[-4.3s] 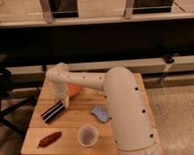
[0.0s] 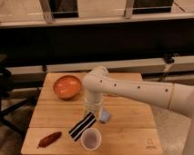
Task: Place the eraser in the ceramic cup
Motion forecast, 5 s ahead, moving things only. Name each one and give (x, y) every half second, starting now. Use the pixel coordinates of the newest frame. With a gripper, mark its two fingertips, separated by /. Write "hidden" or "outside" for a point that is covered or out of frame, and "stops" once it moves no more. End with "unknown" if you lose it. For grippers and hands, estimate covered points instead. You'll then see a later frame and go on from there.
black and white striped eraser: (82, 126) (83, 128) (82, 129) (81, 129) (80, 130) (78, 131) (76, 130) (75, 129) (76, 128) (81, 129) (85, 130)
robot's right gripper: (92, 127)/(89, 126) (93, 128)/(90, 127) (91, 129)/(89, 128) (90, 129)/(88, 128) (89, 130)/(87, 129) (87, 130)/(85, 130) (85, 129)/(82, 129) (84, 127)/(81, 127) (85, 126)/(82, 125) (90, 128)/(87, 127) (96, 129)/(93, 129)

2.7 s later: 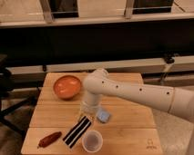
black and white striped eraser: (77, 131) (76, 130) (75, 128) (78, 128) (83, 130) (86, 130) (90, 129) (94, 129) (95, 129) (95, 130) (95, 131)
robot's right gripper: (86, 130)/(83, 130) (84, 128)/(81, 128) (84, 126)/(81, 126) (87, 126)/(84, 125) (93, 129)/(91, 129) (96, 129)/(94, 128) (100, 128)/(97, 127) (103, 127)/(100, 126) (107, 127)/(104, 126) (108, 128)/(105, 128) (105, 129)/(102, 129)

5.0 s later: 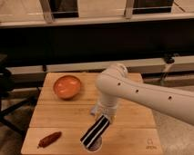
black and white striped eraser: (95, 131) (95, 132) (94, 132) (95, 131) (96, 129) (96, 130) (95, 131) (94, 135) (91, 138) (89, 139) (88, 140)
robot's right gripper: (105, 129)/(102, 129) (104, 130)/(101, 129) (103, 129)/(100, 129) (105, 127)/(102, 127) (106, 127)/(103, 126) (105, 128)/(102, 127) (105, 129)/(102, 129) (104, 132)/(101, 132) (100, 136)/(97, 135) (98, 138)/(95, 138) (97, 138)/(94, 137)

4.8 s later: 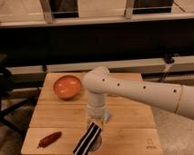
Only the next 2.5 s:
robot's right gripper: (97, 138)/(94, 138) (98, 138)/(95, 137) (99, 138)/(96, 138) (98, 139)/(95, 138) (98, 139)/(95, 138) (102, 140)/(91, 139)

